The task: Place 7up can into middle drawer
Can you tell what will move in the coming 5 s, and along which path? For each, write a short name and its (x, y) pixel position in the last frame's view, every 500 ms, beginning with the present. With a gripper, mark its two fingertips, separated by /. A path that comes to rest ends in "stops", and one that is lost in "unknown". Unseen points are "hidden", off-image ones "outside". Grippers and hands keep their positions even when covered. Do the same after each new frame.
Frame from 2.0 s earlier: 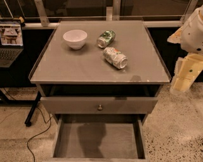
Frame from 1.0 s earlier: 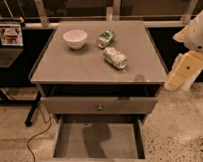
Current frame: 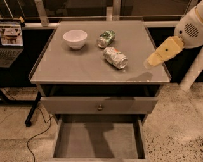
robot gripper with yellow fingers: (146, 65)/(176, 35) (143, 65)/(174, 36) (140, 65)/(171, 37) (135, 66)/(165, 39) (125, 68)/(156, 44) (120, 70)/(148, 47) (116, 68)/(143, 46) (111, 65)/(136, 45) (105, 63)/(130, 44) (104, 64)/(127, 46) (102, 65)/(125, 47)

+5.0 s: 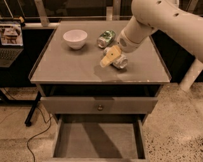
silver 7up can: (115, 58) (115, 58) (115, 58) (114, 58) (114, 58) (115, 57) (114, 56) (116, 54) (118, 55) (120, 58) (122, 61)
robot gripper with yellow fingers: (102, 65)/(125, 47) (102, 66)/(124, 49) (104, 67)/(124, 52) (109, 65)/(119, 55) (110, 65)/(119, 56) (111, 65)/(119, 55) (110, 64)/(119, 54) (114, 62)/(122, 52) (117, 64)/(126, 54) (121, 68)/(129, 57) (125, 72)/(132, 60)

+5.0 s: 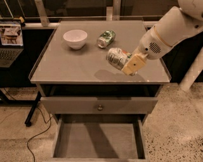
silver 7up can: (122, 61) (126, 70) (131, 82) (133, 90) (134, 98) (135, 104) (136, 110) (136, 117) (137, 123) (137, 124) (137, 128)
robot gripper with yellow fingers: (125, 72)/(132, 60) (128, 83)/(136, 69) (132, 96)/(139, 80) (133, 104)/(140, 89) (134, 111)/(141, 96) (134, 117)/(142, 102) (135, 123)/(142, 109) (135, 129)/(142, 116) (135, 134)/(142, 121) (135, 135)/(142, 123) (135, 139)/(142, 127)

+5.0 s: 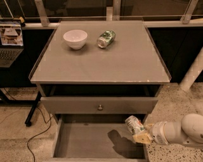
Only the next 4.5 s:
silver 7up can: (137, 128) (135, 130) (131, 132) (128, 134) (125, 134) (123, 135) (121, 136) (120, 136) (120, 136) (119, 139)
robot gripper with yellow fingers: (135, 139)/(142, 127) (132, 141)/(139, 130) (129, 142)/(136, 132) (126, 143)/(133, 133) (123, 143)/(130, 133) (121, 143)/(128, 134) (119, 144)/(126, 135) (119, 144)/(125, 135) (119, 145)/(125, 135) (117, 146)/(126, 134)

